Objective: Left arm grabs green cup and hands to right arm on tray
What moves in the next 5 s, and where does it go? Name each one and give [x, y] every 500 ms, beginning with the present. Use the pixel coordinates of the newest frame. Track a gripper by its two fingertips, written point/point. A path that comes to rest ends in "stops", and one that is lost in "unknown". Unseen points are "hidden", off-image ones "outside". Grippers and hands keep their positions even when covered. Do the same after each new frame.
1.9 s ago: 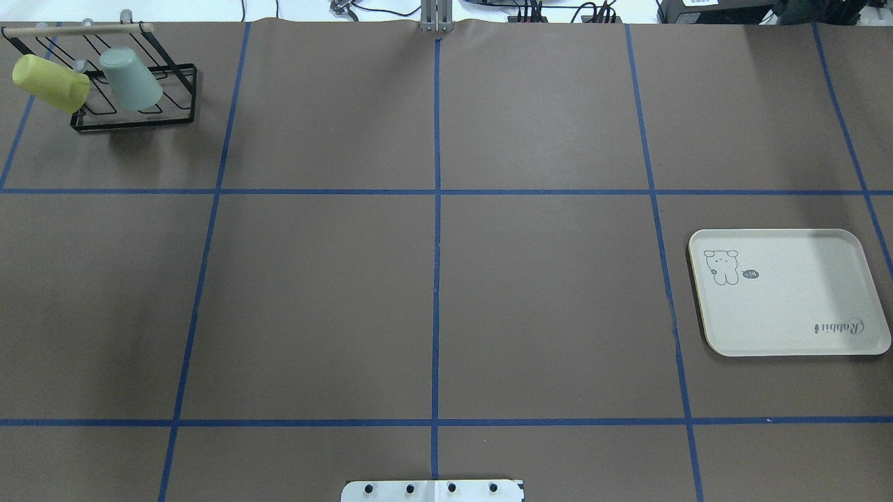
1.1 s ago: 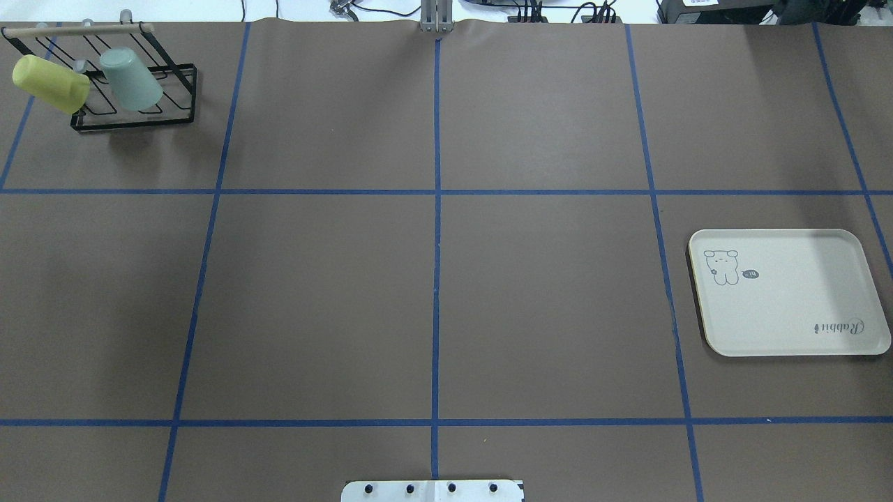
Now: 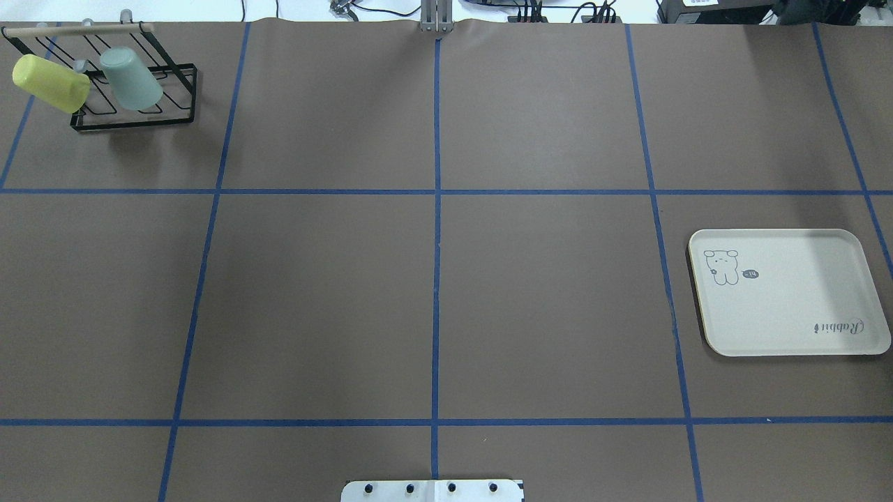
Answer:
robot's left gripper: outside outside/[25, 46] [26, 52]/[82, 43] [69, 73]/[125, 64] [75, 77]/[130, 69] [88, 80]/[141, 73] [103, 87]/[155, 79] [103, 89]/[155, 82] [101, 83]/[152, 78] [96, 75]/[147, 71] [94, 66]/[145, 61]

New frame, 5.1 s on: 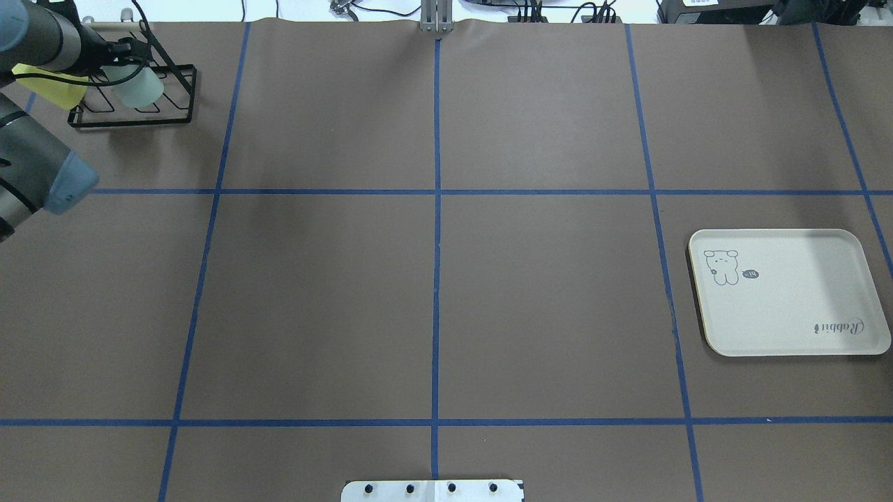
pale green cup: [131, 78] [131, 79] [130, 79] [130, 79] [130, 79] [127, 74] [125, 68] [123, 63] [106, 43] [86, 20] [87, 8]
robot's left gripper: [95, 66]/[146, 61] [97, 65]/[147, 59] [98, 65]/[147, 60] [98, 65]/[146, 60] [100, 67]/[144, 62] [103, 66]/[141, 62] [99, 54]/[136, 51] [93, 43]/[131, 39] [69, 23]/[109, 18] outside outside

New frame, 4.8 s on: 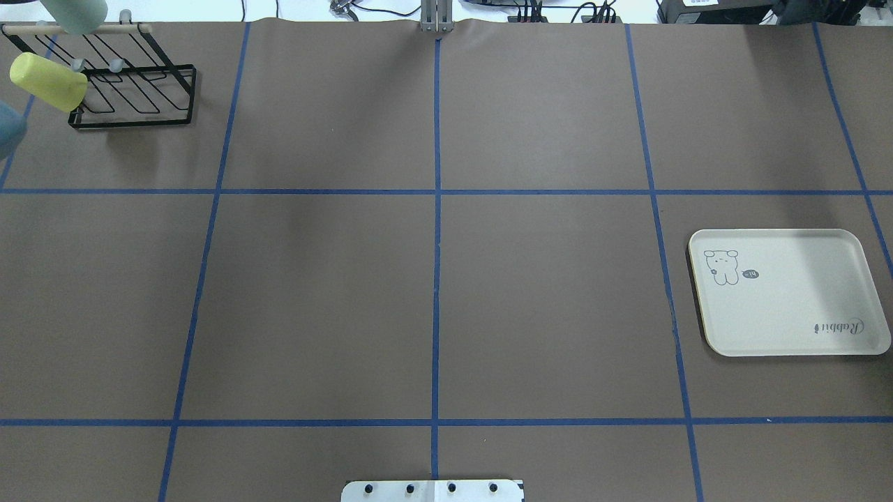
pale green cup: [73, 4] [114, 16] [156, 27] [209, 29] [236, 22] [280, 38] [346, 72] [362, 92] [352, 105] [355, 110] [363, 124]
robot's left gripper: outside outside [127, 25]/outside [192, 37]/[214, 1] [198, 31]/outside [292, 69]/[288, 17] [352, 105]/[340, 54] [340, 127]/[322, 79] [342, 137]/[322, 89] [346, 144]/[325, 96] [365, 175]/[346, 129]
robot's right gripper: outside outside [860, 100]/outside [808, 91]/[841, 114] [729, 61]/[757, 92] [632, 47]/[661, 83] [574, 37]/[606, 75] [540, 34]/[573, 73] [511, 34]/[546, 70] [489, 65]/[517, 92] [481, 74]/[504, 97]

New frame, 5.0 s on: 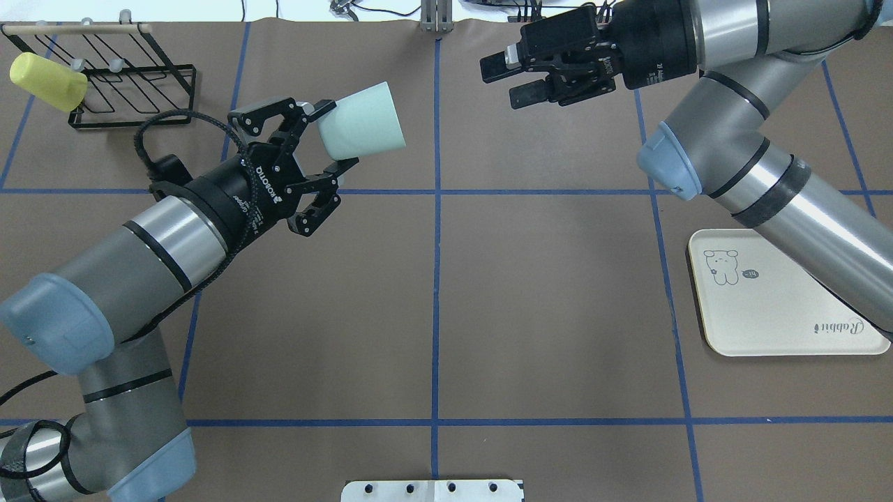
pale green cup: [361, 121] [385, 154] [391, 163] [395, 168] stops
robot's left gripper: [364, 173]/[345, 126] [378, 189]/[359, 142] [382, 196]/[364, 149] [386, 202]/[368, 155] stops
robot's right gripper: [481, 74]/[505, 97] [465, 80]/[486, 100] [437, 84]/[461, 104] [422, 79]/[447, 100] [405, 96]/[431, 116] [401, 106]/[427, 124] [402, 108]/[428, 126] [407, 115]/[432, 133] [405, 120]/[430, 137] [401, 126]/[426, 143] [405, 135]/[430, 151]

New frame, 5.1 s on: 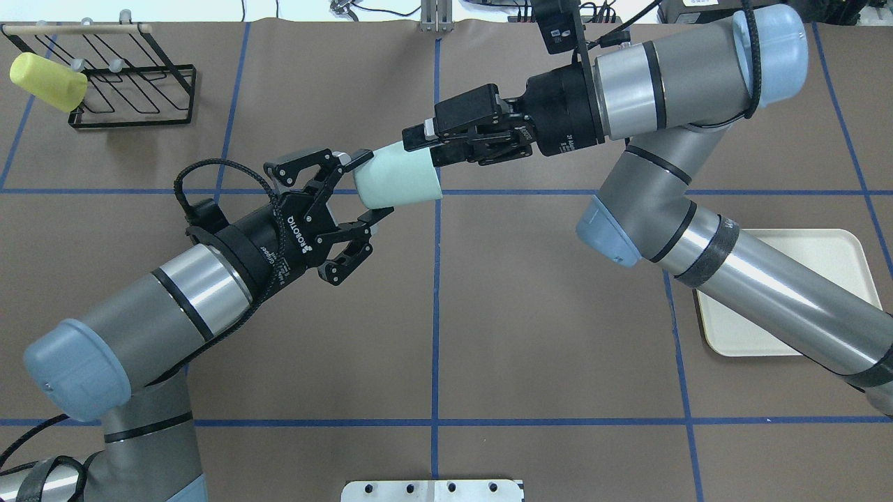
pale green cup: [398, 173] [398, 173] [398, 173] [400, 172] [403, 170] [418, 156] [485, 101] [588, 67] [679, 73] [729, 106] [779, 139]
robot's left gripper: [387, 202]/[369, 156] [387, 203]/[369, 156] [387, 203]/[369, 156] [387, 203]/[369, 156] [384, 212]/[361, 153] [382, 217]/[357, 149] [388, 219]/[368, 153] [386, 222]/[390, 166] [363, 223]/[394, 187] [332, 198]/[367, 166] [300, 169]/[336, 134]
robot's right gripper: [407, 138]/[432, 154] [401, 149]/[426, 164] [399, 156]/[417, 166] [404, 160]/[411, 164] [407, 161]/[409, 162] [416, 154]/[417, 154] [486, 85]/[487, 86] [591, 60]/[592, 60] [682, 58]/[683, 59] [729, 77]/[730, 77] [769, 105]/[771, 105]

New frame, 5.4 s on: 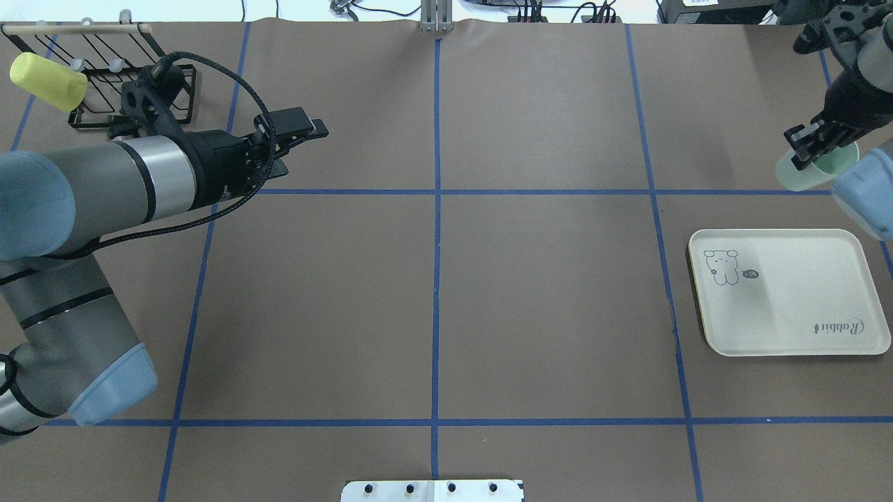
pale green cup: [816, 165] [819, 230] [814, 267] [805, 277] stops
robot's left gripper: [286, 165]/[322, 130] [278, 167]/[314, 133] [237, 169]/[281, 151] [145, 163]/[201, 165] [52, 161]/[110, 170] [5, 153]/[64, 165] outside outside outside outside outside
robot's right gripper: [797, 163]/[799, 163] [800, 240]/[801, 240] [797, 268]/[798, 268] [790, 279]/[792, 278] [777, 284]/[799, 275] [785, 240]/[837, 224] [845, 173]/outside outside outside outside outside

